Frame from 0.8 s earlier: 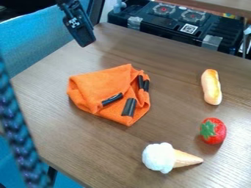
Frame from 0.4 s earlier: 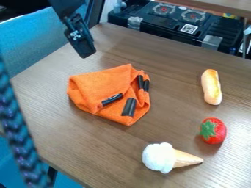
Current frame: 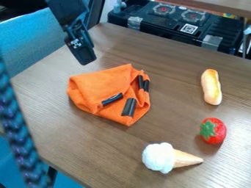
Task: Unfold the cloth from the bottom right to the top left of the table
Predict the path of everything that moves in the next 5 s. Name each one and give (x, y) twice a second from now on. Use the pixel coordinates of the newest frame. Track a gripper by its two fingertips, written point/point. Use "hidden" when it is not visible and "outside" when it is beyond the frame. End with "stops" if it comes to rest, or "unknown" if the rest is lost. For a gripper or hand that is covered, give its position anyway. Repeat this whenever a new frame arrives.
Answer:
black robot gripper: (90, 63)/(86, 56) (98, 85)/(92, 76) (105, 105)/(97, 94) (108, 117)/(101, 105) (107, 119)/(101, 108) (107, 115)/(101, 107) (106, 100)/(98, 92) (105, 76)/(95, 71) (105, 74)/(96, 73) (107, 98)/(99, 93) (106, 116)/(100, 107)

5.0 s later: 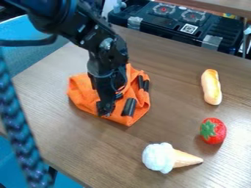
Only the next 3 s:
orange cloth with black tape: (110, 93) (110, 93) (111, 91) (112, 85) (110, 76) (108, 72) (108, 73)
black robot gripper: (106, 116)/(100, 107) (106, 106)/(100, 101) (108, 69)/(100, 68) (105, 50)/(98, 50) (99, 34)/(93, 34) (94, 33)/(83, 34) (92, 37)/(78, 37)

